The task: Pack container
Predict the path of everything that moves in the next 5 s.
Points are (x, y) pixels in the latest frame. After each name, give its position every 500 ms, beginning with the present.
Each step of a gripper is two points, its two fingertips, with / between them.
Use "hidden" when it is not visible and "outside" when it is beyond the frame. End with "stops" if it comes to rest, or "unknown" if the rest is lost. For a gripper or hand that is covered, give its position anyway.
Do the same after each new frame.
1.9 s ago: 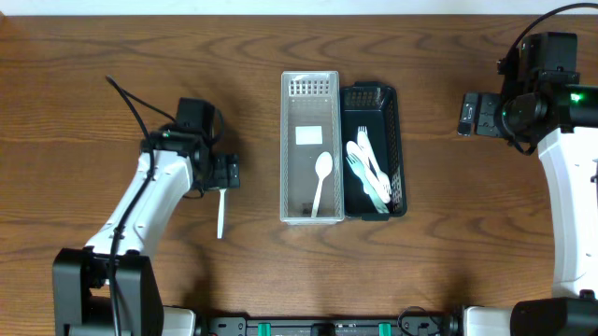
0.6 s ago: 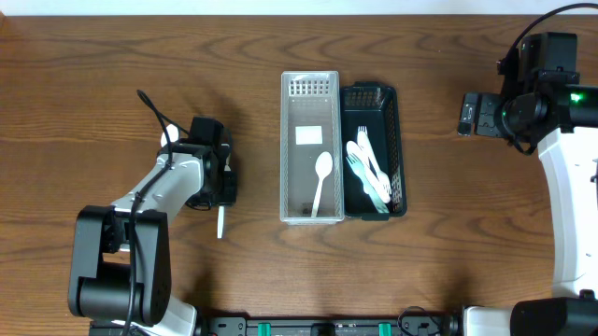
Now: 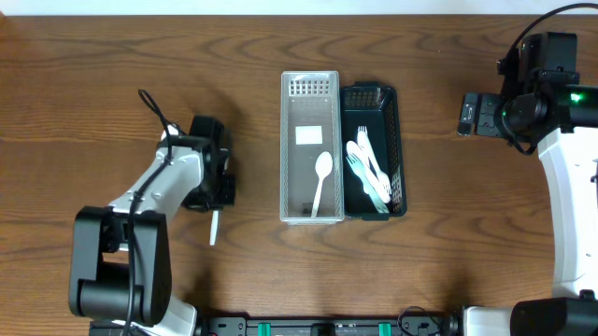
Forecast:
white plastic spoon: (218, 207) (271, 185) (311, 171) (306, 177) stops
white plastic spoon: (164, 158) (164, 158) (164, 158) hidden (164, 158) (164, 158) (164, 158) (165, 158) (167, 158) (172, 159) (212, 159)
left gripper: (217, 192)/(224, 192) (270, 174)/(277, 175) (310, 160)/(323, 163) (231, 133)/(271, 138) (150, 115)/(195, 116) (136, 122)/(173, 123) (149, 134)/(178, 136) (160, 143)/(181, 146) (164, 144)/(177, 146) (170, 143)/(178, 144) (210, 143)/(218, 144)

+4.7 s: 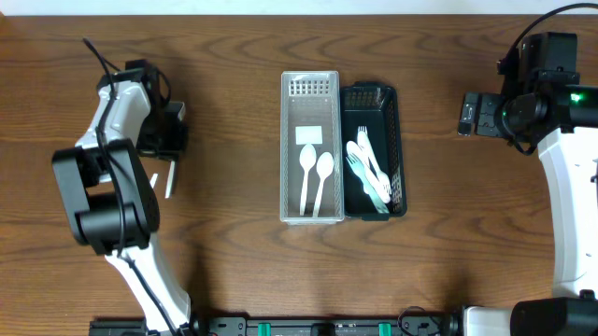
white plastic spoon: (174, 160) (237, 159) (300, 159) (317, 156) stops
left gripper: (172, 143)/(179, 144) (235, 143)/(243, 144) (298, 143)/(307, 144) (306, 141)/(323, 144) (184, 129)/(223, 122) (101, 166)/(136, 146) (107, 227)/(138, 222) (121, 233)/(150, 222) (128, 237)/(156, 225) (129, 237)/(155, 225) (130, 229)/(147, 223)
right gripper: (463, 127)/(505, 131) (463, 127)/(504, 131) (463, 128)/(504, 132) (462, 129)/(504, 132) (462, 130)/(504, 134) (462, 132)/(504, 135) (462, 133)/(504, 136) (460, 138)/(502, 142) stops

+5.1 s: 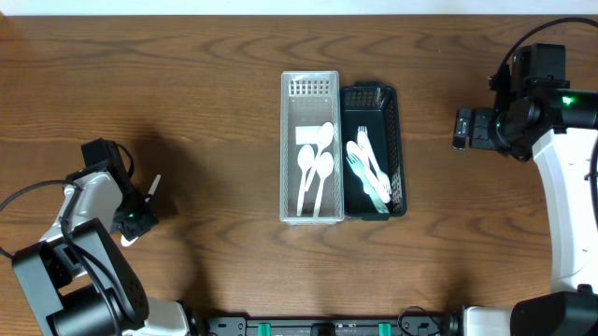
white plastic spoon: (140, 213) (145, 219) (144, 220) (108, 213) (74, 207) (74, 207) (74, 207) (74, 207) (74, 209) (75, 214) (82, 209)
left gripper: (131, 227)/(145, 223) (131, 227)/(140, 222) (130, 226)/(137, 220) (127, 224)/(135, 220) (106, 211)/(121, 207) (86, 201)/(105, 195) (82, 206)/(95, 196) (77, 211)/(86, 197) (75, 215)/(80, 201) (78, 218)/(80, 209) (84, 212)/(87, 205)

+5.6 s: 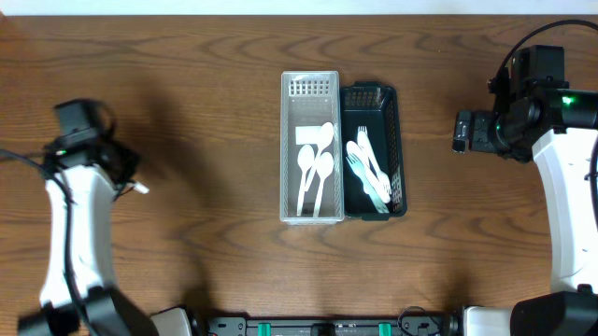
white plastic spoon: (117, 174) (222, 133) hidden (312, 155) (294, 150) (287, 154) stops
left gripper: (119, 178)/(124, 174) (237, 147)/(244, 145) (312, 155)/(319, 158) (307, 161)/(317, 164) (291, 148)/(318, 155) (264, 134)/(303, 141) (199, 109)/(241, 109) (136, 88)/(181, 82) (114, 128)/(161, 113) (126, 183)/(171, 165) (139, 213)/(182, 198)
right gripper: (459, 145)/(501, 148) (458, 145)/(501, 148) (458, 145)/(501, 149) (458, 146)/(501, 149) (458, 144)/(501, 148) (457, 134)/(500, 137) (455, 109)/(498, 112) (454, 87)/(498, 88) (472, 118)/(523, 112) (457, 187)/(509, 195) (443, 235)/(494, 238)

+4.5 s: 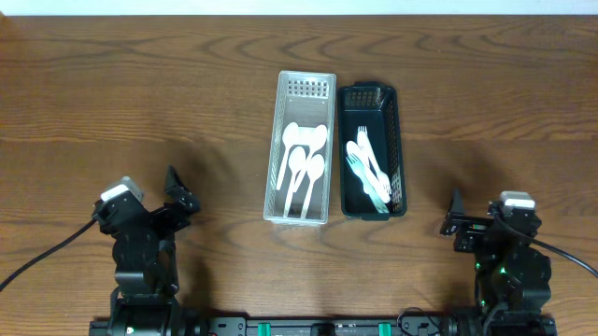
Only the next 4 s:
left gripper: (127, 187)/(172, 168) (140, 215)/(183, 200) (144, 230)/(187, 217) (145, 232)/(188, 219) (145, 232)/(188, 219) (144, 235)/(187, 223) (143, 230)/(188, 218) (144, 213)/(190, 199) (144, 196)/(192, 181)
right gripper: (456, 191)/(508, 201) (442, 238)/(493, 241) (443, 232)/(497, 234) (454, 177)/(515, 178) (440, 186)/(497, 184) stops

